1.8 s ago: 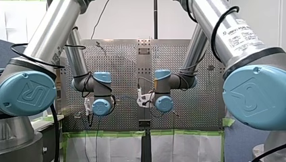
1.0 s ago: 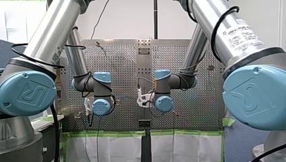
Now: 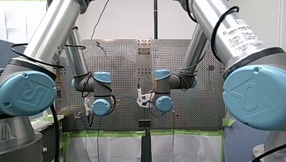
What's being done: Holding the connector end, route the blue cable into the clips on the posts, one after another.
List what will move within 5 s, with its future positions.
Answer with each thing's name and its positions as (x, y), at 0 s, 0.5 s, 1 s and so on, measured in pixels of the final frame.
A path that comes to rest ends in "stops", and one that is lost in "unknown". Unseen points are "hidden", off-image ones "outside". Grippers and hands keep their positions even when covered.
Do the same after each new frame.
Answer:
robot's left gripper: (112, 99) (112, 99) (112, 99) (112, 99) (112, 99) (112, 99) (112, 99) (112, 101) (112, 106) stops
robot's right gripper: (152, 96) (152, 96) (152, 96) (152, 96) (152, 96) (152, 96) (152, 96) (152, 96) (152, 96) (154, 106) (156, 116)

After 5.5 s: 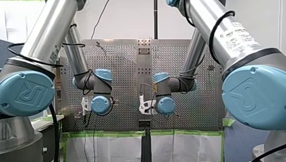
blue cable: (101, 123) (100, 115) (99, 108) (97, 101) (92, 97) (89, 95) (87, 94) (85, 93) (81, 93) (79, 93) (78, 93)
robot's left gripper: (110, 100) (110, 90) (108, 75) (105, 60) (100, 50) (98, 47) (96, 46) (92, 44) (90, 44) stops
robot's right gripper: (155, 107) (146, 88) (143, 67) (138, 63) (133, 56) (128, 50) (127, 49) (126, 46) stops

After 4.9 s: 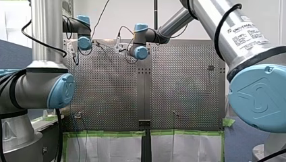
blue cable: (78, 93) (76, 94) (78, 95) (78, 97) (79, 98) (77, 98) (77, 98) (80, 97) (84, 96) (88, 96) (88, 96)
robot's left gripper: (89, 44) (90, 45) (88, 45) (90, 49) (90, 50) (89, 49) (87, 51) (87, 53) (90, 56) (93, 49) (94, 45)

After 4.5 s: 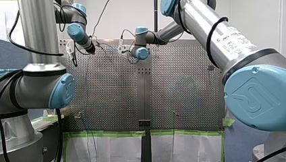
robot's left gripper: (93, 49) (94, 45) (96, 37) (96, 41) (95, 42) (98, 44) (104, 40) (107, 45) stops

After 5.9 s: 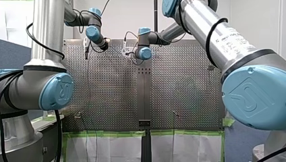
blue cable: (91, 95) (90, 95) (90, 95) (88, 93) (88, 90) (89, 88) (91, 86) (92, 85) (94, 85) (96, 84) (98, 84)
robot's left gripper: (107, 47) (107, 46) (110, 47) (118, 59) (124, 68) (128, 74) (134, 83) (139, 92) (141, 99) (145, 108) (145, 118)
robot's right gripper: (131, 53) (130, 53) (133, 57) (140, 68) (144, 75) (147, 81) (151, 86) (156, 93) (162, 112) (167, 122) (172, 124)

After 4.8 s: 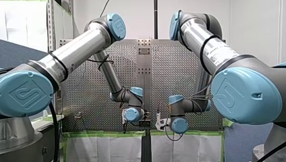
blue cable: (97, 84) (99, 85) (101, 84) (103, 84) (107, 84) (110, 85) (110, 85) (112, 85) stops
robot's left gripper: (145, 114) (146, 122) (151, 124) (155, 121) (159, 122) (162, 119) (166, 119) (168, 118) (168, 117) (171, 118) (171, 119)
robot's right gripper: (170, 124) (173, 124) (176, 123) (181, 123) (186, 122) (192, 121) (189, 120) (189, 119) (197, 118) (197, 116) (197, 114)

